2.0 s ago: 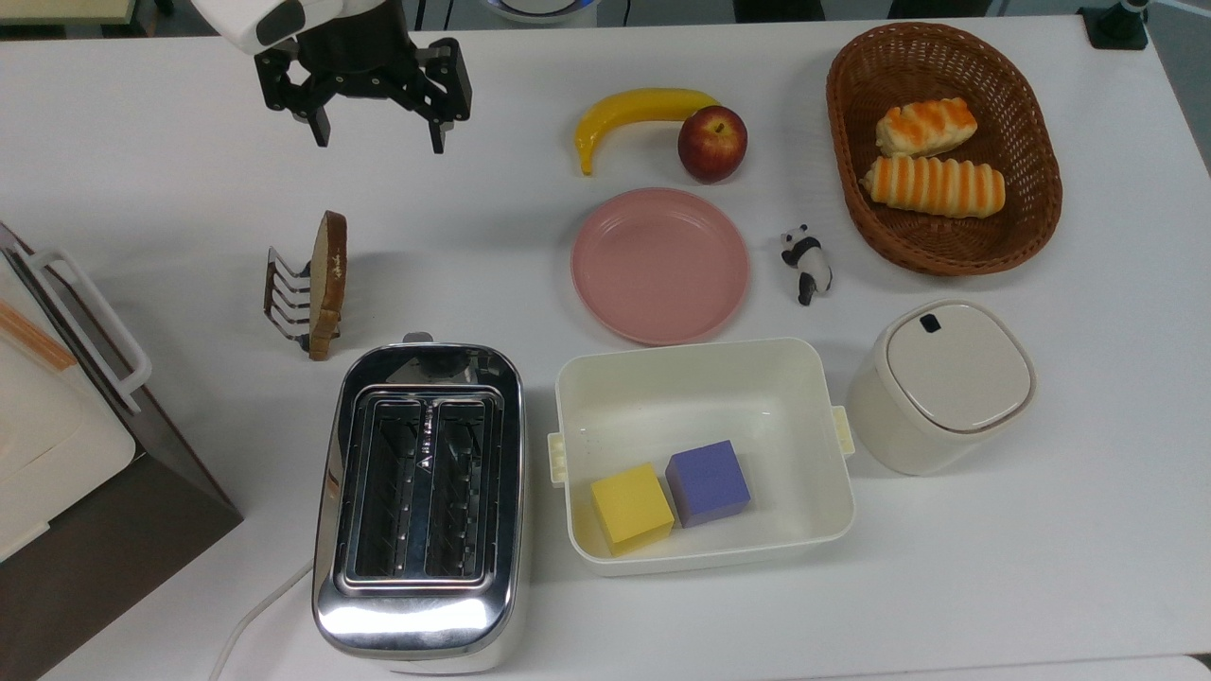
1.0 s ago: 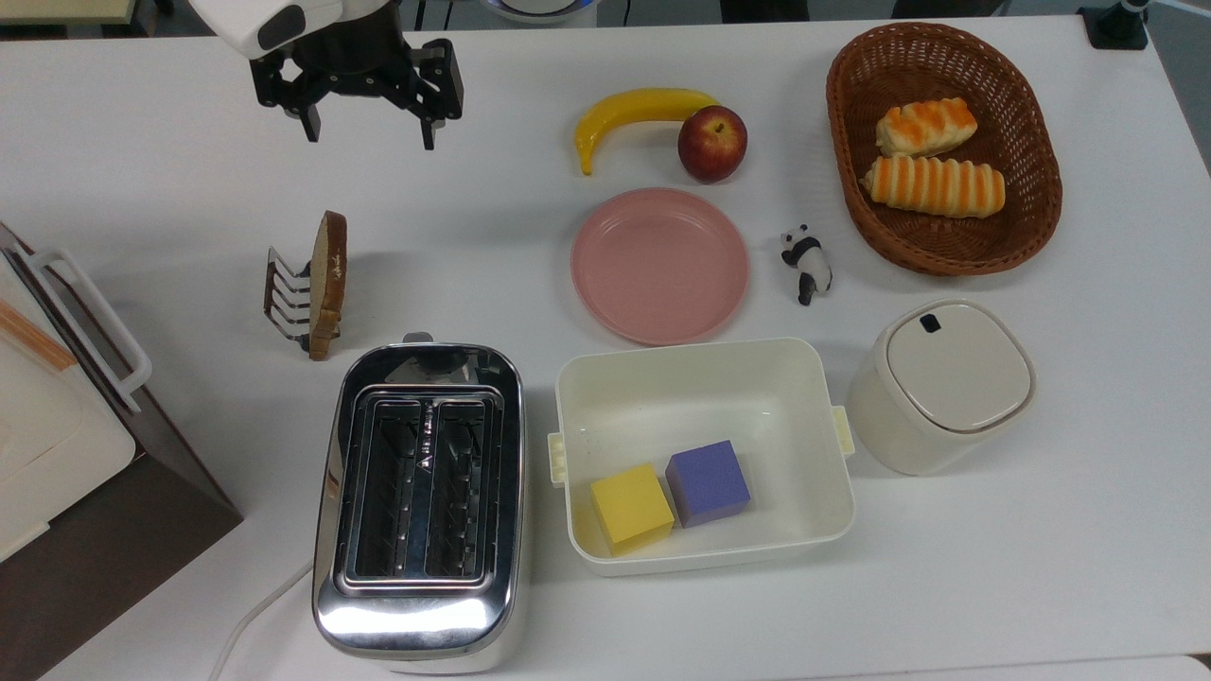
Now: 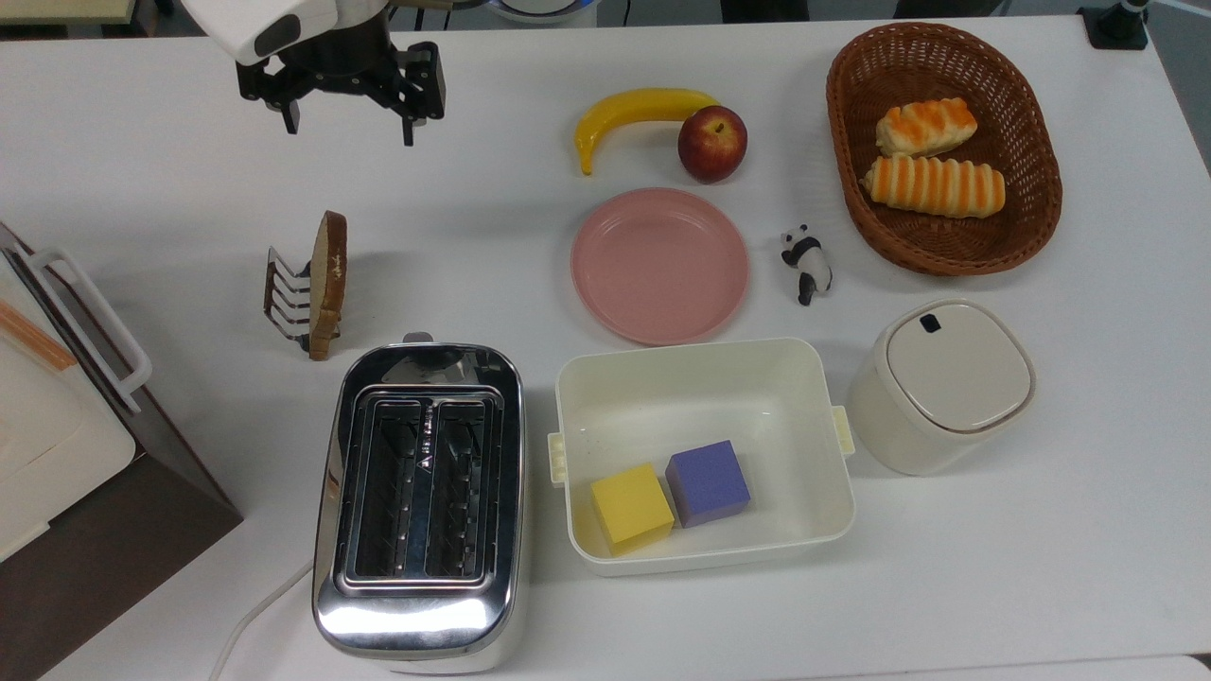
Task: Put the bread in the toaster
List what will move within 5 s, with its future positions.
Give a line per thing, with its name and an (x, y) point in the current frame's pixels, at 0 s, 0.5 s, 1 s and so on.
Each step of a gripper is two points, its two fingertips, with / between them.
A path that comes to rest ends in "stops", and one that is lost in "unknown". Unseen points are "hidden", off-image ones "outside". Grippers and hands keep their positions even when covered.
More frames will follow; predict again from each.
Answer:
gripper: (300, 125)/(405, 136) (276, 149)/(377, 162) (273, 177)/(367, 189) (280, 203)/(366, 213) (295, 212)/(354, 219) (315, 218)/(338, 220) (324, 219)/(330, 219) (317, 218)/(335, 220) (279, 209)/(370, 220) (277, 211)/(371, 221) (297, 240)/(364, 246)

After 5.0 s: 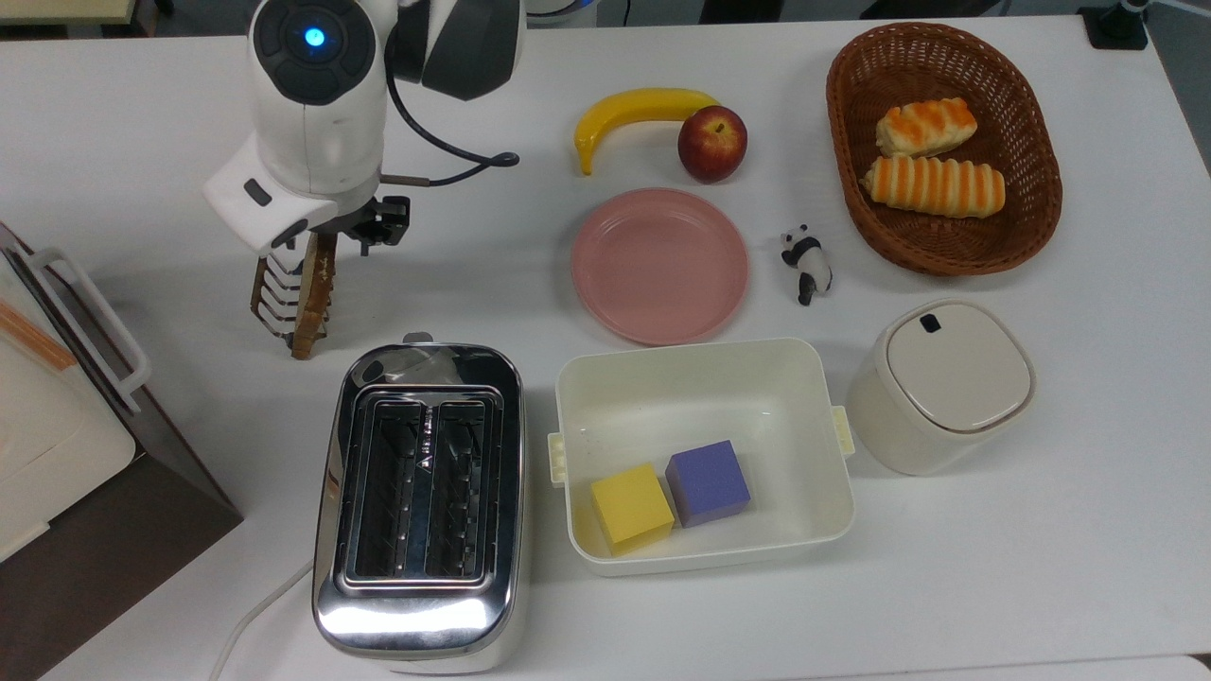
slice of bread: (314, 286) (318, 287) (310, 280) (297, 268) (285, 254) (284, 307) (287, 367) (345, 422) (377, 439) (385, 440) (395, 433)
gripper: (293, 238)/(367, 245) (322, 245)/(336, 246) (313, 234)/(323, 235) (294, 212)/(305, 213) (286, 186)/(297, 188) (295, 231)/(307, 233) (301, 281)/(313, 282) (362, 339)/(374, 341) (389, 357)/(401, 358) (398, 361)/(409, 362) (407, 347)/(418, 348)

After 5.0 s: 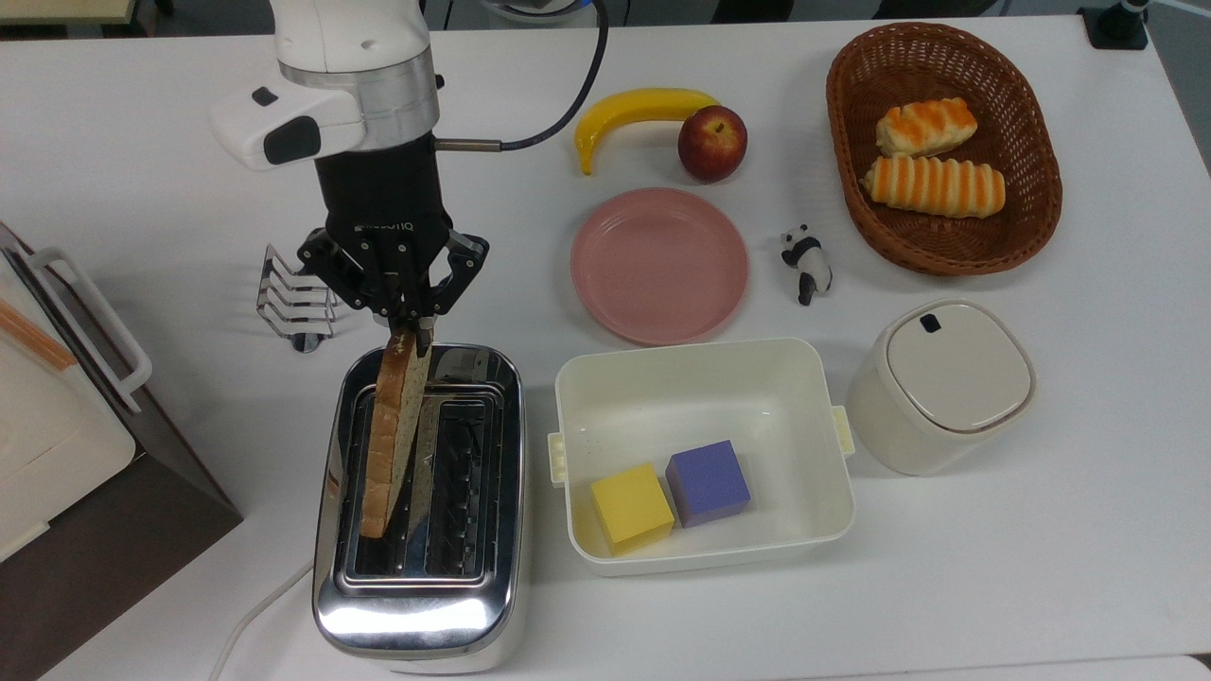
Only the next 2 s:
slice of bread: (396, 429) (392, 476) (406, 488) stops
gripper: (406, 347)/(418, 348) (375, 336)/(452, 342) (346, 318)/(458, 326) (333, 225)/(444, 231) (333, 167)/(440, 169)

